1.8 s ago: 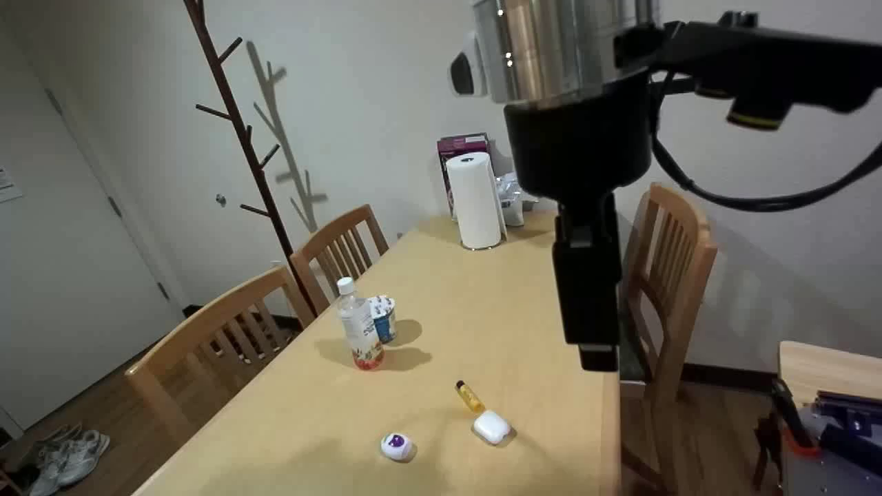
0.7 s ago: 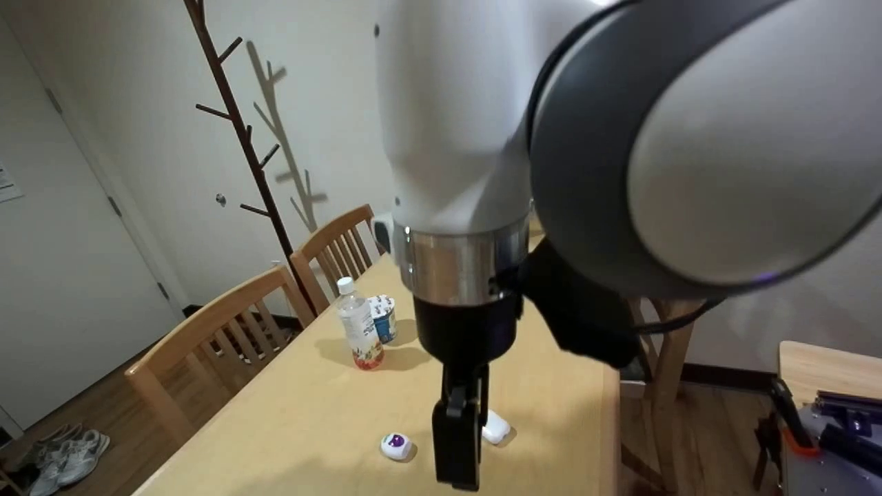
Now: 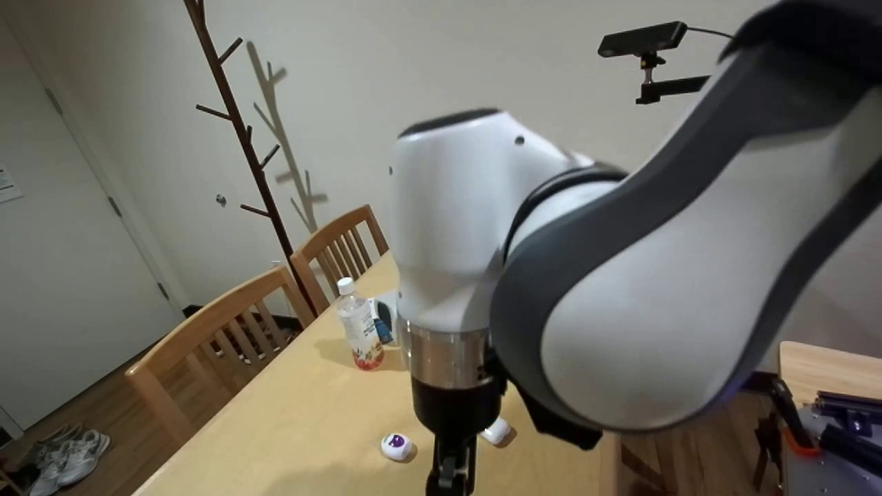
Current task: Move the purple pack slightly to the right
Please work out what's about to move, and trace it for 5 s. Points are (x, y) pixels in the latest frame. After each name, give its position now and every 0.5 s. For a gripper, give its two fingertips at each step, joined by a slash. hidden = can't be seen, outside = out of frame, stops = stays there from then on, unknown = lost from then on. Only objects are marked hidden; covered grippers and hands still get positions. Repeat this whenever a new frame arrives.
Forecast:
gripper: (466, 453)/outside outside outside outside outside outside outside outside outside outside outside

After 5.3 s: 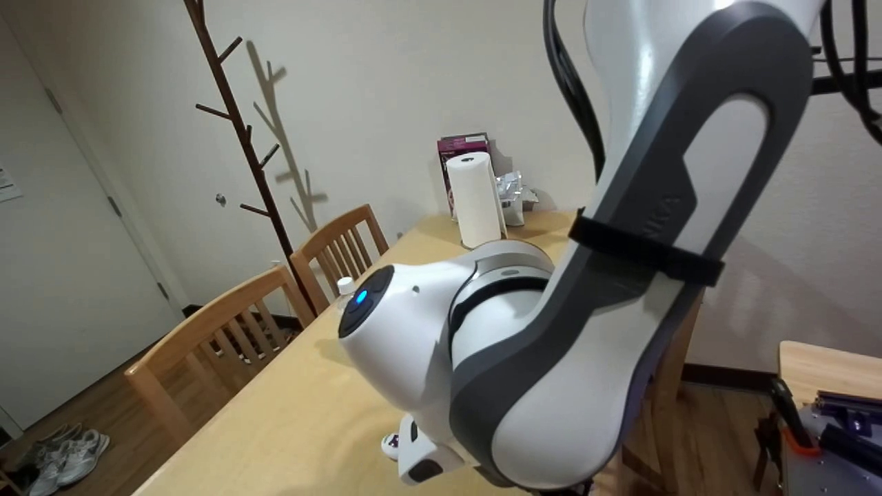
purple pack: hidden hidden (553, 484) (563, 481) (576, 474) (579, 452) (573, 441) (568, 430) (565, 421) (571, 417) (574, 417)
gripper: outside (544, 489)/(553, 494) (579, 453)/(588, 458) (571, 456)/(581, 460) (580, 459)/(589, 461) (585, 425)/(594, 427) (570, 403)/(578, 405) (566, 403)/(574, 405) (569, 405)/(577, 406) (573, 403)/(581, 404) (561, 403)/(590, 410)

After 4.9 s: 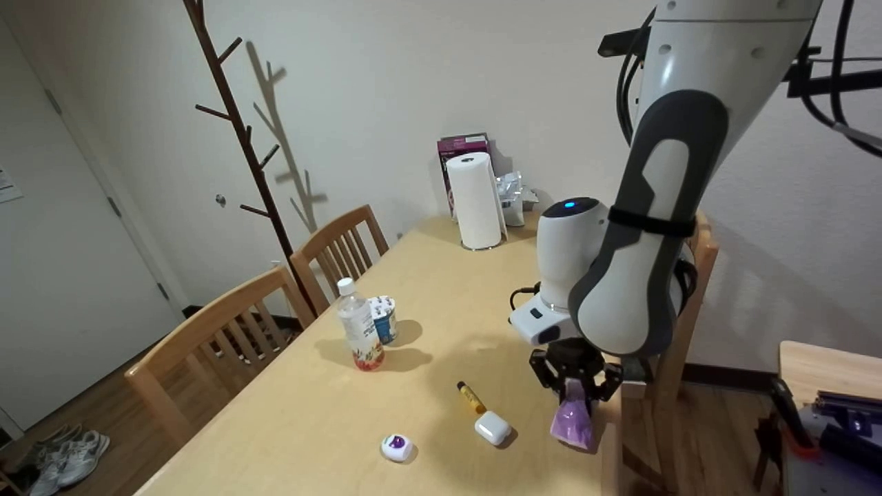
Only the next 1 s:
gripper: (566, 404)/(587, 409) (547, 395)/(595, 408) (524, 376)/(577, 401)

